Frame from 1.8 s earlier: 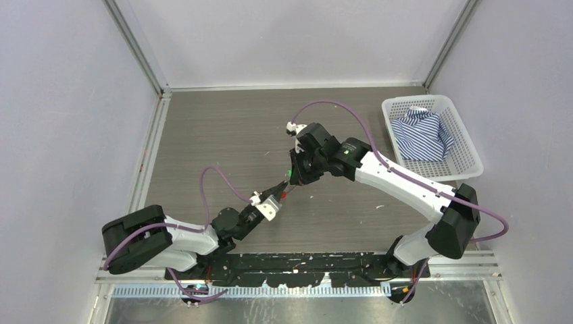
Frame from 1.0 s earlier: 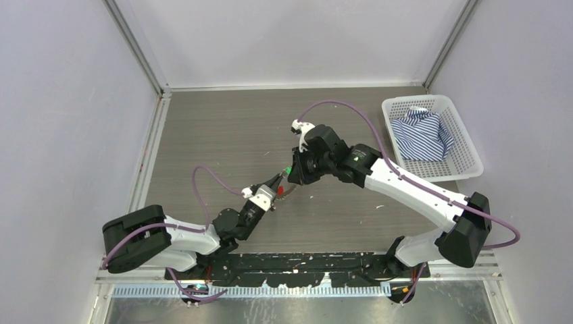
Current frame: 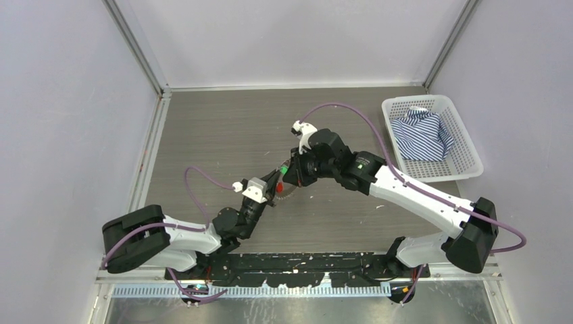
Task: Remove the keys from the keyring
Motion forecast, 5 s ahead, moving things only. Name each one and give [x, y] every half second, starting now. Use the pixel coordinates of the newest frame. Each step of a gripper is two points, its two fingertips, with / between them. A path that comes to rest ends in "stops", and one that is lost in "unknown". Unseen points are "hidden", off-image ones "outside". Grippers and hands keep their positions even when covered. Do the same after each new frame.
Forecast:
large metal keyring: [285, 183] [284, 172] [283, 163] [282, 160] [284, 155] [285, 149] [288, 159] [290, 171] [292, 188] [286, 192] [286, 189]
green-headed key: [284, 169] [282, 161] [283, 157] [283, 155] [284, 153] [282, 155] [290, 153] [292, 158] [292, 170] [289, 177] [287, 178]
red-headed key: [279, 187] [274, 182] [275, 178] [275, 176] [276, 171] [277, 168] [280, 173] [283, 179] [288, 184] [286, 193] [286, 193]
robot's left gripper: [276, 169]/[277, 169] [273, 164]/[273, 164] [272, 159]/[273, 159] [272, 158]/[273, 159] [273, 152]/[274, 152] [272, 144]/[273, 144] [280, 154]/[281, 154] [278, 159]/[280, 160] [271, 179]/[277, 183] [272, 181]/[278, 185] [275, 182]/[282, 187]
robot's right gripper: [287, 178]/[287, 178] [282, 170]/[283, 170] [281, 166]/[282, 166] [281, 165]/[281, 165] [284, 163]/[284, 163] [279, 165]/[280, 165] [291, 161]/[292, 161] [291, 163]/[292, 163] [294, 180]/[295, 180] [292, 186]/[293, 186] [290, 186]/[291, 186]

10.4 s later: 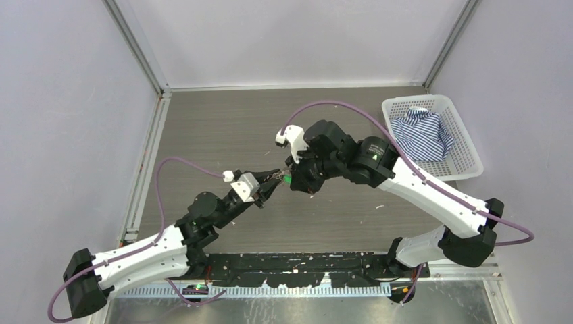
green-headed key: [287, 179] [290, 160] [294, 159] [297, 165] [299, 171] [294, 173] [291, 171] [293, 166] [290, 166] stops
robot's right gripper: [294, 186]/[294, 185] [295, 162]/[296, 161] [299, 165]/[300, 164] [301, 173]/[302, 172] [304, 178]/[304, 177] [298, 181]/[298, 180] [295, 179]/[295, 178] [296, 173]/[297, 172] [294, 172]/[295, 171] [294, 176]/[294, 175] [292, 170]/[293, 169]

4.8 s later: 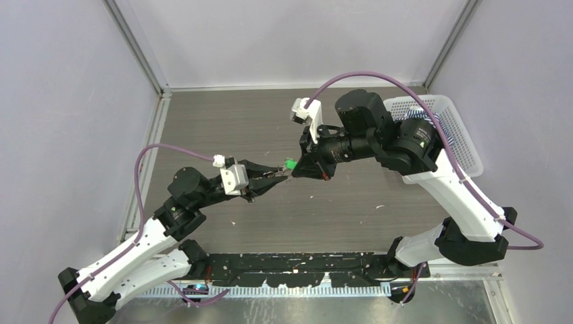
large metal keyring: [281, 174] [278, 176] [285, 184] [284, 183] [281, 180] [278, 178] [276, 178] [277, 177] [285, 182] [292, 183] [289, 179]
red-headed key: hidden [269, 180] [273, 186] [275, 189] hidden hidden hidden hidden hidden [288, 185] [283, 183]
robot's left gripper: [285, 169]/[287, 175] [278, 164]/[286, 183] [276, 156]/[284, 171] [282, 160]/[285, 166] [279, 160]/[282, 167] [280, 163]/[283, 170] [278, 163]/[282, 170] [281, 165]/[284, 172] [289, 168]/[291, 176] [286, 165]/[293, 183] [283, 158]/[292, 172]

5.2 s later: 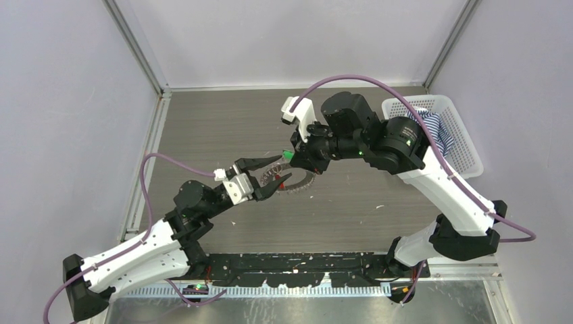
large metal keyring: [288, 177] [286, 176] [286, 177] [287, 177] [284, 173] [280, 167] [277, 163] [275, 159] [274, 159] stops
red-headed key: [280, 183] [273, 177] [269, 177] [269, 176] hidden hidden hidden hidden hidden hidden hidden
robot's left gripper: [283, 157]/[291, 172] [283, 154]/[291, 168] [287, 158]/[293, 170] [288, 159]/[292, 167] [283, 153]/[288, 160] [276, 146]/[282, 152] [276, 140]/[281, 145] stops
robot's right gripper: [292, 162]/[293, 161] [290, 163]/[290, 162] [288, 165]/[289, 164] [292, 165]/[292, 164] [297, 164]/[298, 163] [293, 164]/[294, 163] [286, 169]/[286, 167] [284, 166]/[285, 165] [289, 161]/[290, 160] [286, 164]/[287, 163] [282, 170]/[282, 169]

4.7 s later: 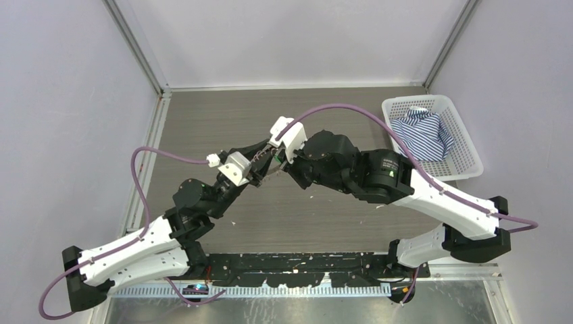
green-headed key: [278, 159] [282, 163] [284, 166] [285, 164] [284, 159] [283, 153] [285, 148] [281, 152] [279, 157] [286, 161] [287, 162]
robot's left gripper: [269, 138]/[275, 143] [275, 138]/[281, 144] [280, 148]/[285, 155] [276, 145]/[282, 151] [273, 137]/[280, 142] [271, 137]/[277, 142] [271, 138]/[278, 142] [270, 134]/[277, 137] [270, 134]/[277, 139] [274, 143]/[280, 149] [277, 138]/[284, 144]
robot's right gripper: [282, 167]/[283, 166] [284, 170]/[285, 169] [289, 175]/[290, 174] [287, 174]/[287, 173] [286, 166]/[287, 165] [283, 164]/[284, 163] [287, 156]/[288, 155] [279, 164]/[280, 163] [278, 168]/[279, 166] [287, 168]/[288, 167] [283, 170]/[283, 168]

